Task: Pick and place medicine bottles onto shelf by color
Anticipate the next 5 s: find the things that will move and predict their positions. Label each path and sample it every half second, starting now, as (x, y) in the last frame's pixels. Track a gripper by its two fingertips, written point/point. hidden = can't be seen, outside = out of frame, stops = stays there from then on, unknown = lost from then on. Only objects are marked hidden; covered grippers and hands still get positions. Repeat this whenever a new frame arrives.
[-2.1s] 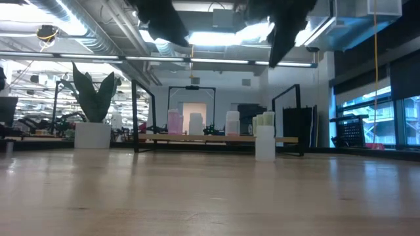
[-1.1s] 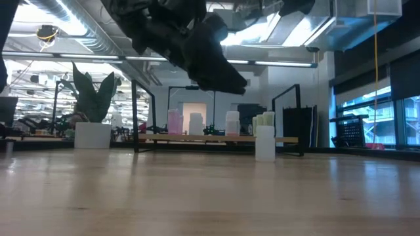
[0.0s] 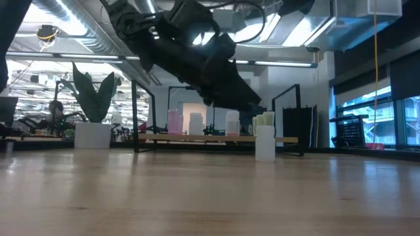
white medicine bottle: (265, 144) (265, 144) (265, 144) (265, 144) (254, 131) (237, 121) (217, 115) (198, 108) (197, 113) (196, 117) (195, 122)
robot's left gripper: (252, 111)/(259, 104) (268, 132)/(278, 129) (263, 136)/(274, 135) (264, 136)/(272, 136) (262, 130)/(268, 129) (231, 94)/(236, 92) (199, 92)/(206, 90) (196, 104)/(204, 103) (191, 110)/(199, 109) (193, 114)/(202, 113) (192, 116)/(200, 115)

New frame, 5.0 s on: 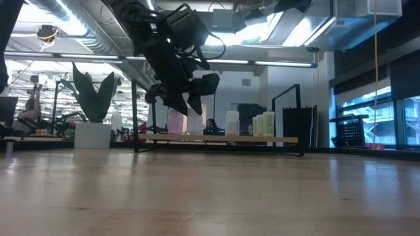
robot's left gripper: (192, 116)/(200, 115) (189, 118)/(203, 117) (189, 113)/(205, 112) (191, 79)/(205, 76) (176, 41)/(179, 29) (162, 30)/(163, 13) (120, 23)/(120, 21) (92, 12)/(92, 11) (89, 4)/(89, 4) (100, 11)/(100, 11) (112, 47)/(112, 47)
robot's right gripper: outside/(275, 11) outside/(275, 11) outside/(275, 11) outside/(275, 11) outside/(274, 11) outside outside outside outside outside (334, 24)/(334, 24)

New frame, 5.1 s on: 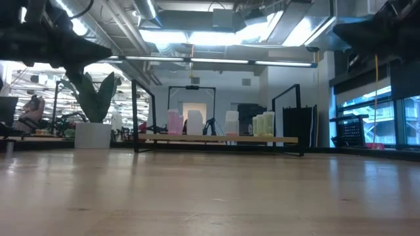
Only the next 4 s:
robot's right gripper: (334, 29)/(334, 29) (333, 59)/(332, 60) stops

